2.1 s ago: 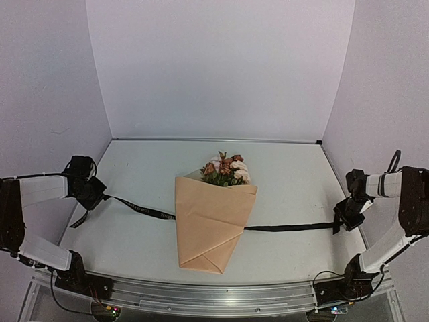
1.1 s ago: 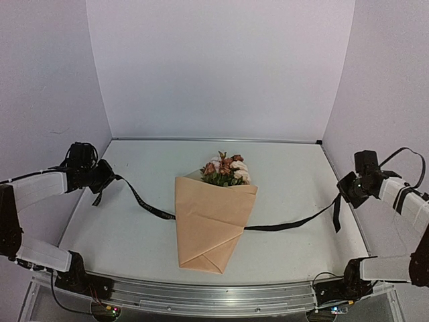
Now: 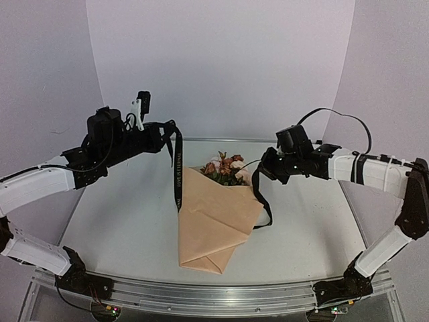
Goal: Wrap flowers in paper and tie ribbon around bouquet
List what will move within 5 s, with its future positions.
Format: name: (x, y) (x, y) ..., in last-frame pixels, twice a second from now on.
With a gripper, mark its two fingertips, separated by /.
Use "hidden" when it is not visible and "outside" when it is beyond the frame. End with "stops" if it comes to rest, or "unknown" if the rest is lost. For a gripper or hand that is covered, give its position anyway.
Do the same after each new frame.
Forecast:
black printed ribbon: (212, 197) (217, 200) (218, 210) (218, 220) (218, 221) (227, 223) (237, 222) (234, 223) (234, 223) (238, 222) (237, 218)
left gripper: (174, 123)/(174, 129) (141, 127)/(141, 132) (121, 147)/(120, 152) (103, 166)/(101, 170) (130, 171)/(129, 176) (177, 208)/(175, 214) (186, 213)/(184, 218) (172, 210)/(170, 216) (172, 214)/(170, 219) (178, 216)/(176, 222) (185, 206)/(182, 213)
right gripper: (258, 167)/(260, 172) (288, 174)/(290, 179) (298, 191)/(301, 196) (308, 206)/(311, 211) (296, 209)/(299, 214) (256, 210)/(260, 216) (250, 200)/(253, 206) (251, 205)/(254, 211) (248, 201)/(252, 207) (252, 195)/(256, 201) (254, 190)/(258, 196)

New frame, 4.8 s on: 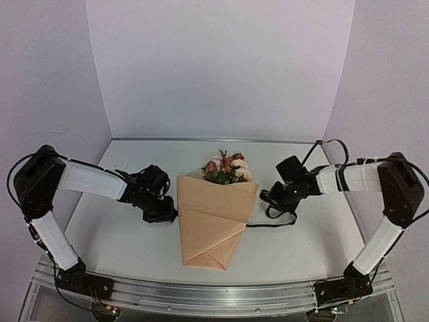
black printed ribbon: (239, 221) (233, 214) (228, 208) (226, 205) (226, 206) (226, 207) (225, 207) (223, 207) (222, 206) stops
left gripper: (178, 212)/(174, 219) (196, 197)/(192, 204) (214, 183)/(211, 189) (225, 177)/(222, 183) (232, 179)/(229, 185) (239, 181)/(236, 186) (237, 181)/(235, 186) (220, 176)/(218, 181) (203, 172)/(202, 177) (197, 168)/(197, 173) (195, 166)/(195, 171)
right gripper: (261, 194)/(264, 200) (245, 184)/(248, 191) (229, 175)/(233, 181) (225, 172)/(228, 179) (232, 176)/(235, 184) (240, 181)/(241, 188) (242, 183)/(243, 191) (237, 183)/(240, 190) (231, 183)/(236, 189) (226, 193)/(232, 198) (223, 198)/(229, 202)

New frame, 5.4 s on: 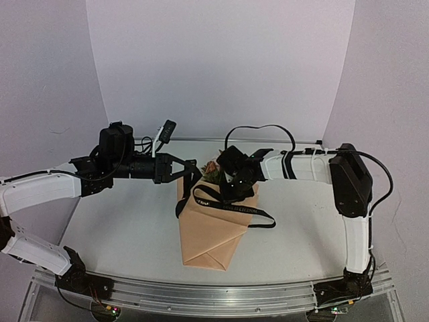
black printed ribbon: (220, 205) (220, 204) (224, 205) (224, 205) (224, 206) (224, 208) (224, 209) (224, 211) stops
left gripper: (195, 166)/(195, 170) (202, 173)/(202, 177) (225, 179)/(223, 184) (227, 183)/(224, 188) (221, 170)/(219, 174) (215, 156)/(214, 159) (220, 164)/(218, 167) (232, 185)/(229, 189) (245, 206)/(240, 211) (248, 216)/(241, 221) (242, 208)/(233, 213)
right gripper: (222, 197)/(227, 201) (219, 168)/(224, 171) (217, 147)/(221, 151) (220, 150)/(224, 154) (227, 177)/(232, 181) (235, 203)/(241, 207) (241, 216)/(246, 220) (246, 219)/(251, 224) (250, 223)/(255, 228) stops

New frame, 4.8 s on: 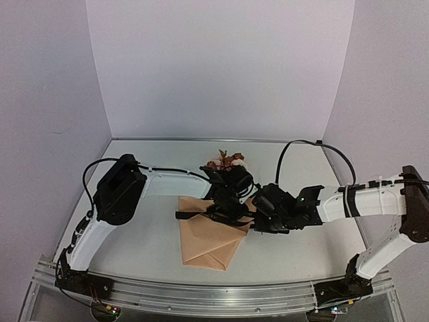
left gripper: (244, 217)/(235, 222) (239, 195)/(230, 200) (239, 202)/(229, 205) (238, 207)/(228, 211) (237, 212)/(227, 216) (236, 215)/(226, 219) (236, 215)/(226, 219) (236, 211)/(227, 215) (239, 195)/(235, 199) (229, 183)/(226, 187) (223, 179)/(219, 184)
right gripper: (252, 225)/(256, 230) (249, 220)/(253, 225) (247, 205)/(250, 211) (252, 206)/(255, 211) (257, 206)/(260, 211) (256, 206)/(258, 211) (252, 206)/(255, 210) (253, 204)/(256, 209) (255, 203)/(258, 207) stops

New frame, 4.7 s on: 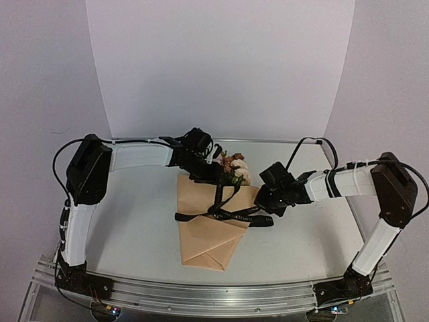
black printed ribbon: (227, 211) (227, 210) (227, 210) (227, 209) (222, 207) (218, 205) (215, 206) (212, 208) (210, 210) (208, 210) (208, 204)
left gripper: (224, 179)/(221, 184) (222, 180)/(218, 184) (219, 180)/(216, 185) (217, 180)/(213, 185) (192, 176)/(188, 181) (166, 173)/(163, 177) (171, 181)/(167, 187) (183, 194)/(179, 199) (195, 206)/(190, 212) (193, 205)/(188, 211) (187, 193)/(183, 198)
right gripper: (256, 203)/(259, 208) (257, 203)/(260, 208) (257, 203)/(261, 208) (258, 203)/(261, 207) (264, 202)/(267, 207) (270, 202)/(273, 206) (272, 201)/(276, 205) (274, 201)/(277, 205) (276, 200)/(279, 204) (276, 199)/(279, 203) (277, 193)/(280, 197)

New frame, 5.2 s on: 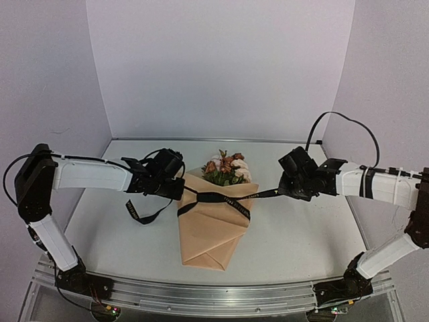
black printed ribbon: (208, 201) (209, 204) (209, 208) (211, 210) (212, 209) (210, 209) (209, 209) (217, 212) (222, 211) stops
left gripper: (184, 187)/(182, 191) (173, 193)/(171, 197) (173, 198)/(170, 202) (187, 200)/(184, 205) (193, 205)/(191, 209) (196, 212)/(193, 216) (198, 219)/(195, 224) (196, 231)/(191, 237) (187, 226)/(182, 231) (170, 219)/(165, 224) (153, 212)/(149, 217)
right gripper: (278, 191)/(281, 195) (289, 198)/(292, 202) (295, 202)/(298, 206) (289, 196)/(293, 200) (279, 181)/(283, 184) (262, 163)/(267, 167) (244, 157)/(249, 160) (271, 175)/(277, 177) (292, 186)/(297, 188) (302, 194)/(307, 198) (312, 203)/(316, 207)

